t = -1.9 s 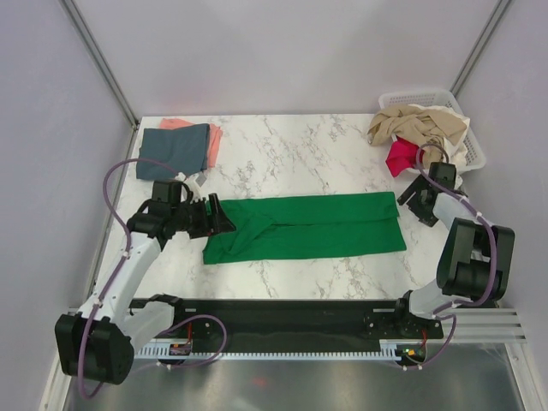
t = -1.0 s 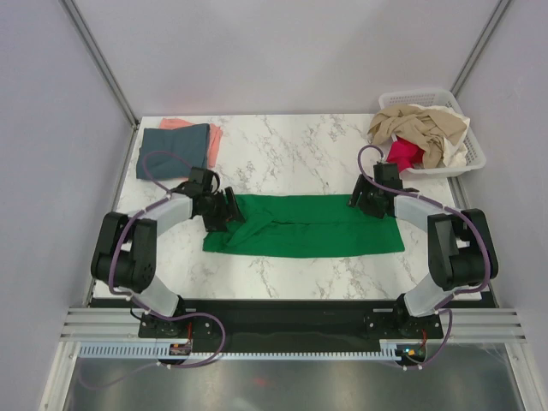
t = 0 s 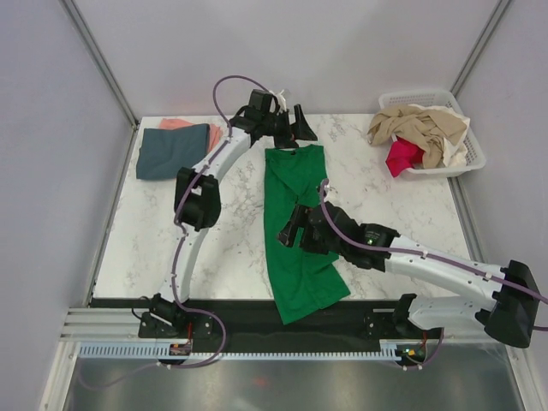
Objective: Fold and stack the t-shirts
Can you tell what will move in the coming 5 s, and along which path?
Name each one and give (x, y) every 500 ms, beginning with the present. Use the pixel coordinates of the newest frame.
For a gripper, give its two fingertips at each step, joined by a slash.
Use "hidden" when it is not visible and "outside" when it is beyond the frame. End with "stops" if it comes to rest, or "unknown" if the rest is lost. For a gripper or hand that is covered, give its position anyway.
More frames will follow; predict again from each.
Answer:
green t-shirt: (301, 234) (301, 234) (301, 233) (301, 197) (301, 193) (301, 192) (301, 192) (301, 192) (300, 193) (298, 206) (295, 189)
robot's left gripper: (299, 145)/(316, 138) (222, 165)/(246, 166) (200, 221)/(226, 224) (203, 221)/(228, 223) (201, 221)/(226, 221) (238, 251)/(261, 250) (258, 263)/(276, 260) (265, 262)/(277, 260) (274, 263)/(274, 263) (274, 281)/(274, 281) (261, 227)/(261, 227)
robot's right gripper: (278, 236)/(301, 241) (282, 184)/(306, 186) (283, 188)/(301, 189) (284, 147)/(299, 153) (283, 143)/(301, 151) (329, 177)/(352, 185) (345, 250)/(359, 257) (333, 255)/(341, 258) (336, 261)/(336, 261) (337, 272)/(337, 272) (325, 210)/(325, 210)

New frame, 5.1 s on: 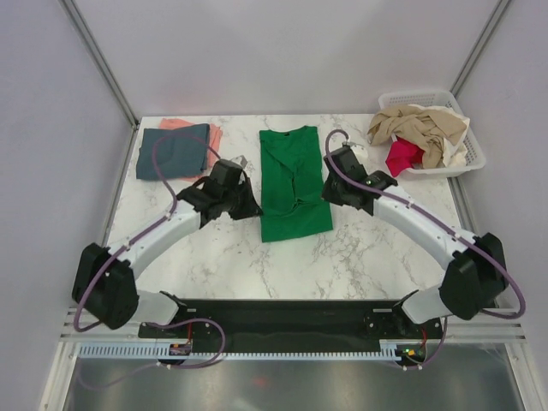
green t-shirt: (294, 184) (294, 181) (294, 180) (295, 180) (295, 180) (295, 180) (295, 191) (294, 220) (292, 218) (291, 213) (289, 203)
robot's left gripper: (261, 213)/(261, 213) (266, 183)/(266, 183) (255, 166)/(265, 162) (246, 194)/(259, 189) (257, 231)/(269, 226) (268, 230)/(270, 229) (274, 234)/(274, 234) (276, 273)/(276, 273) (267, 242)/(267, 242) (256, 216)/(256, 216) (251, 194)/(253, 193)
robot's right gripper: (326, 195)/(326, 195) (324, 181)/(324, 181) (315, 150)/(335, 156) (335, 194)/(356, 202) (326, 218)/(341, 226) (328, 220)/(331, 222) (334, 233)/(334, 233) (343, 254)/(343, 254) (341, 221)/(341, 221) (328, 193)/(328, 193) (308, 164)/(322, 169)

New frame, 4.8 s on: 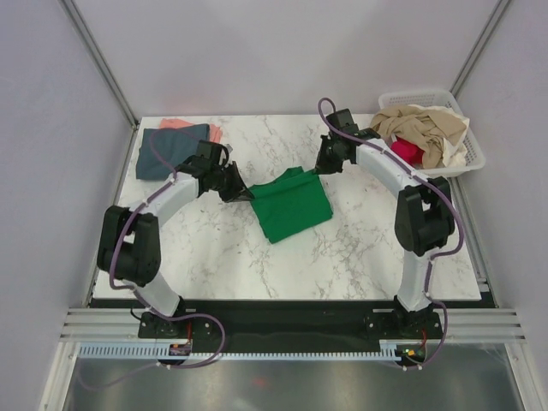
green t-shirt: (290, 204) (287, 202) (287, 202) (289, 203) (264, 190) (207, 160) (192, 144) (193, 144) (183, 140) (180, 144) (180, 145)
robot's left gripper: (253, 198)/(253, 198) (237, 178)/(256, 166) (237, 200)/(255, 189) (257, 190)/(258, 190) (241, 158)/(241, 158) (202, 136)/(202, 136) (183, 113)/(183, 113) (181, 112)/(181, 112) (164, 104)/(164, 104) (150, 119)/(167, 115) (149, 89)/(176, 82)
robot's right gripper: (317, 171)/(317, 171) (316, 163)/(336, 171) (331, 230)/(351, 238) (324, 244)/(342, 248) (327, 246)/(344, 249) (325, 247)/(343, 250) stops

